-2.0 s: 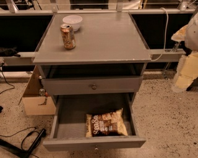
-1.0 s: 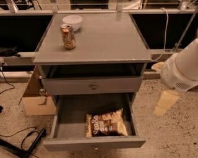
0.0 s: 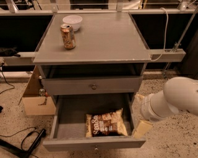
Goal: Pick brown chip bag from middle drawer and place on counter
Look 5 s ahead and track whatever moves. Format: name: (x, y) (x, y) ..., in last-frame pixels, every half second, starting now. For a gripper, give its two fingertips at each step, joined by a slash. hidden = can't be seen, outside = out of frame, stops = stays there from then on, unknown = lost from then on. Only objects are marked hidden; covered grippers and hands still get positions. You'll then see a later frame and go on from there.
brown chip bag: (106, 124) (106, 124) (106, 124) (106, 124) (106, 124) (106, 125) (107, 126) (111, 127) (121, 126) (136, 112) (150, 92)
robot gripper: (134, 138)/(135, 96) (127, 137)/(125, 100) (117, 135)/(114, 103) (113, 135)/(110, 106) (110, 135)/(106, 108) (109, 137)/(106, 114) (109, 137)/(106, 120) (112, 134)/(111, 121) (121, 128)/(121, 117) (136, 115)/(136, 103) (149, 95)/(150, 82)

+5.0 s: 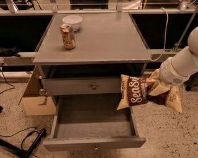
brown chip bag: (150, 92) (153, 79) (157, 65) (159, 48) (159, 33) (154, 20) (149, 7) (139, 11) (124, 17) stops
robot gripper: (149, 95)/(150, 82) (152, 81)/(153, 69) (155, 67)/(156, 56) (157, 50)/(157, 38) (156, 35)/(157, 24) (151, 22)/(151, 12) (146, 9)/(145, 0) (136, 13)/(136, 4) (123, 19)/(123, 10) stops

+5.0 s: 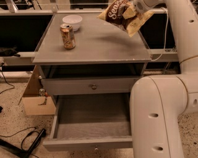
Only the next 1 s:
brown chip bag: (125, 17) (126, 32) (126, 32)
robot gripper: (123, 18)/(124, 9) (119, 21)/(123, 9) (117, 24)/(123, 8)

